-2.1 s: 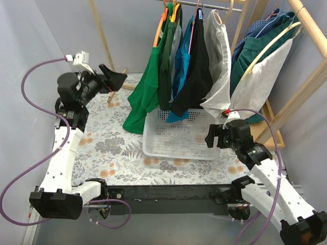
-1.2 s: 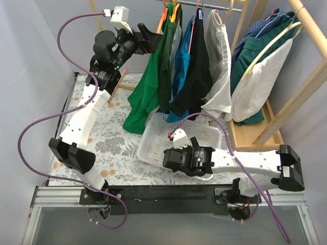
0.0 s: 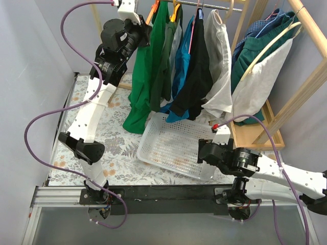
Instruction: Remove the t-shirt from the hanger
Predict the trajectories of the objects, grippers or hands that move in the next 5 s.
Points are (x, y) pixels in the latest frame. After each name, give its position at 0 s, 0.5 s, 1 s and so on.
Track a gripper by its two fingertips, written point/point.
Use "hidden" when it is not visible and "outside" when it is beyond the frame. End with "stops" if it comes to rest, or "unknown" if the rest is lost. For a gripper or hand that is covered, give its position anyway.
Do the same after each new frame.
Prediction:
bright green t-shirt: (146, 74) (142, 70) (112, 66) (88, 60) (102, 57) (120, 59) (130, 64) (138, 97) (131, 122) (136, 135) (138, 140)
orange hanger: (154, 21) (144, 20) (93, 10) (68, 5) (84, 6) (102, 10) (117, 21) (124, 53) (114, 80) (128, 106) (140, 116)
white plastic basket: (179, 146) (179, 146) (176, 145) (156, 139) (120, 138) (91, 139) (87, 139) stops
robot's left gripper: (149, 26)/(151, 27) (136, 30)/(138, 30) (78, 26)/(81, 26) (61, 19)/(64, 19) (70, 29)/(73, 30) (79, 35)/(82, 36) (100, 43)/(102, 45) (106, 82)/(108, 83) (103, 97)/(106, 98) (111, 126)/(113, 128) (120, 133)/(121, 135)
robot's right gripper: (200, 154)/(218, 153) (208, 157)/(225, 159) (204, 157)/(214, 157) (186, 149)/(194, 147) (147, 138)/(155, 133) (115, 139)/(126, 132) (144, 143)/(160, 134) (175, 141)/(192, 132) (172, 114)/(193, 102) (154, 118)/(167, 97) (156, 126)/(163, 99)

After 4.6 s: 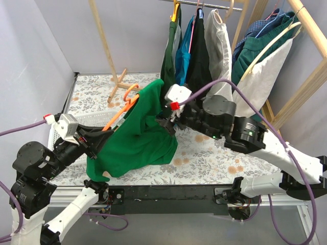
bright green t-shirt: (137, 137) (138, 141) (139, 148) (140, 155) (161, 147) (169, 145) (176, 147) (181, 148) (183, 156) stops
orange hanger: (130, 110) (142, 117) (148, 129) (153, 141) (172, 133) (179, 132) (187, 131) (193, 128) (181, 135) (175, 141) (171, 146)
robot's left gripper: (112, 127)/(113, 129) (120, 134)/(121, 136) (126, 140)/(127, 142) (128, 140)/(129, 144) (116, 120)/(130, 132) (119, 118)/(129, 123) (127, 117)/(127, 117) (128, 119)/(134, 120) (116, 115)/(132, 127) (137, 126)/(145, 142) (145, 140)/(147, 148)
robot's right gripper: (155, 118)/(168, 97) (155, 126)/(161, 100) (146, 129)/(148, 111) (149, 134)/(149, 133) (171, 128)/(171, 128) (178, 127)/(178, 127) (196, 132)/(196, 131) (198, 128)/(198, 128) (181, 133)/(181, 133) (174, 142)/(174, 142) (169, 146)/(169, 145)

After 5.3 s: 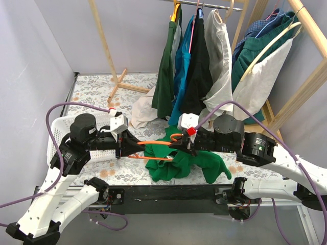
bright green t-shirt: (183, 158) (176, 155) stops
orange hanger: (168, 149) (159, 135) (146, 113) (105, 55) (135, 36) (152, 30) (160, 27) (159, 27) (158, 27) (160, 29) (160, 30)
robot's left gripper: (145, 145)/(145, 147) (137, 138)/(138, 140) (115, 125)/(117, 127) (84, 86)/(87, 86) (121, 48)/(124, 48) (137, 39)/(140, 39) (152, 35)/(154, 36) (137, 46)/(156, 48) (121, 79)/(142, 83) (150, 134)/(164, 138) (163, 152)/(179, 160)
robot's right gripper: (169, 143)/(169, 143) (182, 141)/(190, 128) (193, 135)/(204, 127) (185, 140)/(196, 133) (175, 144)/(184, 137) (172, 149)/(181, 141) (173, 150)/(182, 143) (172, 152)/(183, 144) (179, 153)/(193, 146) (199, 150)/(215, 149) (205, 146)/(222, 146)

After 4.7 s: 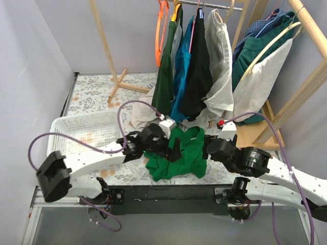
bright green t-shirt: (176, 154) (177, 154) (170, 148) (144, 137) (115, 124) (93, 120) (87, 128) (92, 131) (98, 134) (101, 136) (101, 136)
robot's left gripper: (166, 147)/(181, 155) (162, 151)/(178, 158) (163, 149)/(165, 150) (127, 98)/(129, 97) (87, 102)/(90, 100) (65, 111)/(67, 109) (87, 121)/(89, 120) (96, 129)/(98, 127) (91, 134)/(105, 125) (91, 120)/(109, 111) (99, 119)/(116, 113)
robot's right gripper: (204, 148)/(221, 148) (207, 147)/(224, 146) (207, 147)/(224, 146) (193, 149)/(209, 146) (189, 147)/(204, 144) (187, 148)/(202, 145) (185, 150)/(200, 146) (185, 149)/(200, 146) (180, 137)/(198, 132) (183, 79)/(206, 75) (189, 45)/(206, 42)

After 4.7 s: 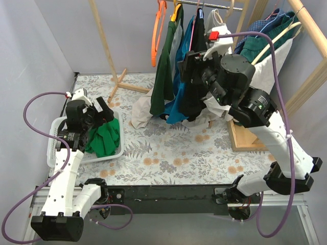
black t-shirt with daisy: (197, 76) (197, 76) (197, 76) (199, 74) (202, 71) (203, 69) (207, 72) (212, 88) (216, 114) (212, 128) (202, 136)
light blue hanger: (200, 28) (200, 28) (200, 28) (201, 27) (202, 25) (204, 23) (210, 26) (210, 45) (207, 83) (197, 114) (181, 130)
robot's left gripper: (94, 119)/(112, 111) (99, 119)/(117, 113) (101, 119)/(118, 113) (101, 119)/(119, 113) (102, 118)/(119, 113) (103, 118)/(120, 113) (103, 117)/(120, 113) (104, 114)/(121, 110) (110, 109)/(126, 109) (125, 108)/(137, 114) (136, 118)/(141, 136)
robot's right gripper: (179, 62)/(199, 58) (196, 39)/(214, 37) (192, 40)/(210, 37) (197, 44)/(204, 43) (205, 42)/(207, 42) (207, 39)/(209, 39) (215, 44)/(218, 44) (223, 67)/(226, 67) (225, 106)/(227, 105) (222, 135)/(224, 133) (212, 148)/(212, 146)

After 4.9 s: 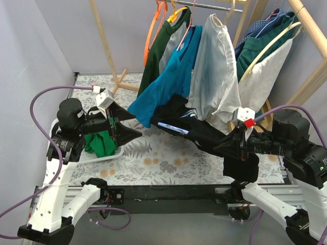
black t-shirt with daisy: (203, 135) (190, 139) (181, 141) (179, 141) (175, 146) (169, 145) (165, 143) (164, 141) (166, 139) (169, 138) (165, 140)
light blue hanger: (183, 131) (167, 128) (156, 127) (155, 127) (157, 133) (155, 133) (153, 131) (150, 134) (148, 136) stops
robot's left gripper: (135, 116)/(142, 133) (139, 119)/(140, 143) (147, 122)/(146, 140) (152, 123)/(152, 133) (154, 127)/(155, 134) (148, 132)/(150, 138) (145, 126)/(148, 132) (144, 128)/(146, 135) (140, 130)/(142, 137) (136, 131)/(139, 138) (135, 131)/(139, 138)
robot's right gripper: (213, 147)/(213, 145) (199, 146)/(199, 144) (190, 139)/(190, 137) (187, 139)/(187, 137) (188, 142)/(187, 130) (196, 142)/(203, 127) (196, 151)/(202, 136) (196, 139)/(203, 130) (204, 131)/(204, 131) (218, 125)/(218, 125) (212, 131)/(222, 127)

